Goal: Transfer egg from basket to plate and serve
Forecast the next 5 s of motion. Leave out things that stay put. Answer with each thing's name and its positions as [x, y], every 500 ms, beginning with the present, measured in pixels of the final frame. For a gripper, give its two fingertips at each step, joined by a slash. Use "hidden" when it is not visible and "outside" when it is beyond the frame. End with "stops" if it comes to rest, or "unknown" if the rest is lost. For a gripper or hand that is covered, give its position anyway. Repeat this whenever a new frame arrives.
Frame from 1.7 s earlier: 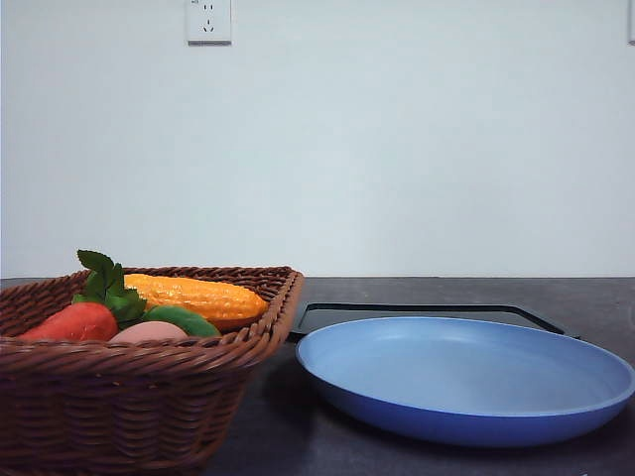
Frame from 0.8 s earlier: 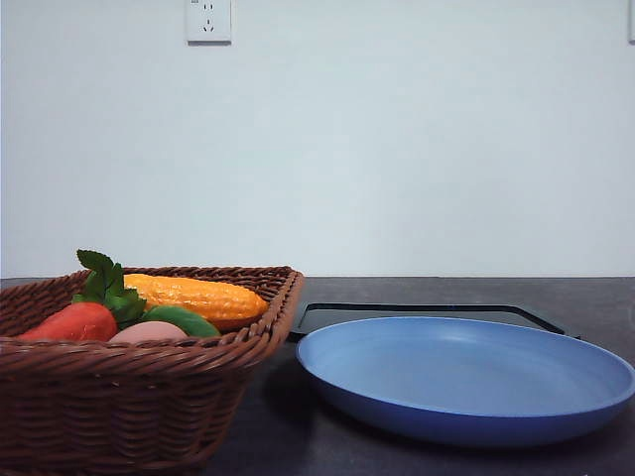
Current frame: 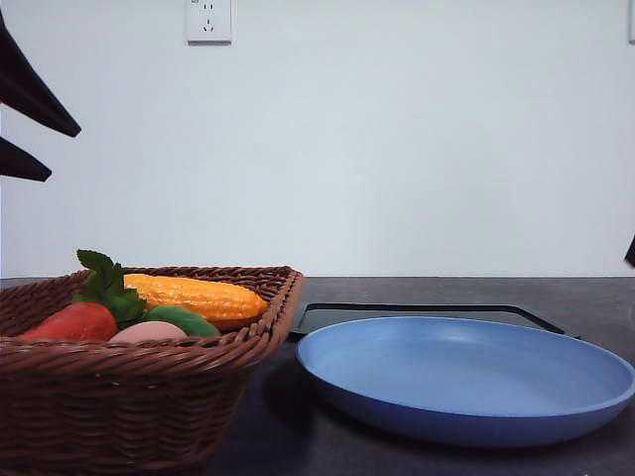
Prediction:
blue plate: [466, 381] [467, 381] [481, 351] [514, 276] [539, 223] [543, 217] [543, 216] [534, 213] [515, 210] [487, 226] [482, 227]
pinkish-brown egg: [149, 348] [149, 348] [149, 348] [149, 348] [149, 348] [149, 348] [136, 346] [168, 261] [288, 47] [367, 104] [393, 176]
robot's left gripper: [65, 172]/[85, 139] [64, 173]/[86, 138] [63, 174]/[86, 137] [87, 185]/[119, 126] [146, 260]/[196, 222] [152, 374]/[210, 361] [166, 380]/[195, 374] [174, 326]/[193, 322] [300, 51]/[316, 38] [386, 92]/[406, 78] [420, 178]/[443, 168]
robot's right gripper: [619, 250]/outside [578, 338]/[607, 355] [574, 376]/[574, 376] [605, 281]/[605, 281] outside outside outside outside [628, 222]/[628, 222] [594, 247]/[594, 247] [582, 220]/[582, 220]

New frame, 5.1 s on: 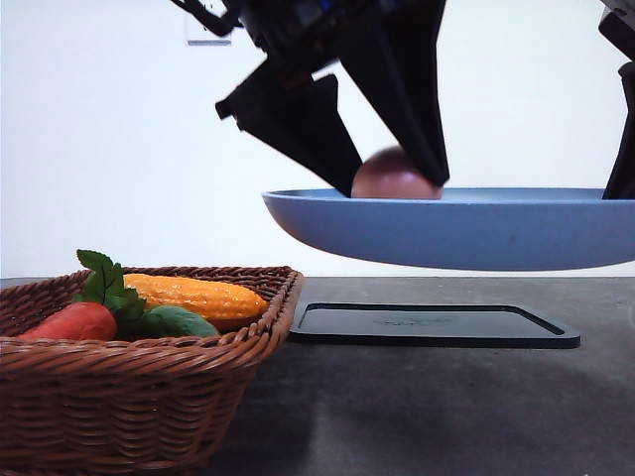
blue plate: [482, 227] [478, 254] [474, 281] [439, 272] [409, 278] [402, 308] [406, 309] stops
pinkish-brown egg: [396, 189] [377, 222] [358, 254] [379, 259] [404, 272] [416, 302] [417, 302] [423, 302] [433, 302] [441, 302] [443, 302]
robot's left gripper: [421, 192]/[444, 183] [405, 216]/[473, 192] [345, 50]/outside outside outside outside outside outside [68, 17]/[68, 17] [9, 28]/[9, 28] outside
robot's right gripper: [584, 221]/[584, 221] [585, 222]/[585, 222] [582, 262]/[582, 262] [532, 261]/[532, 261] [479, 277]/[479, 277] [475, 314]/[475, 314] [485, 298]/[508, 311] [488, 132]/[494, 136] [491, 35]/[491, 35] [522, 43]/[522, 43] [545, 170]/[545, 170]

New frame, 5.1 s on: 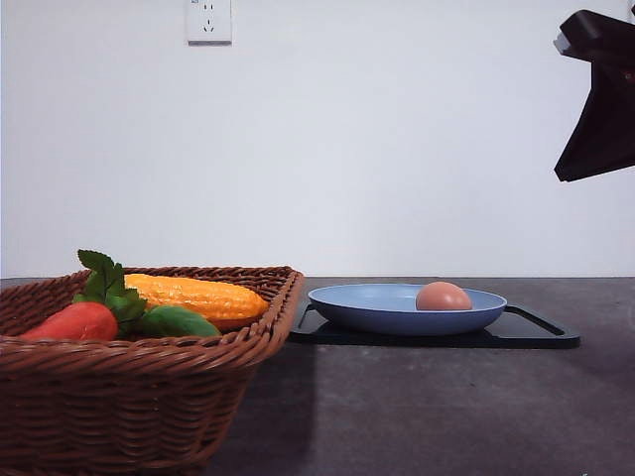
robot's right gripper: [543, 166]/[543, 166] [544, 166]/[544, 166] [544, 166]/[544, 166] [544, 166]/[544, 166] [544, 166]/[544, 166] [544, 166]/[544, 166] outside outside outside stops

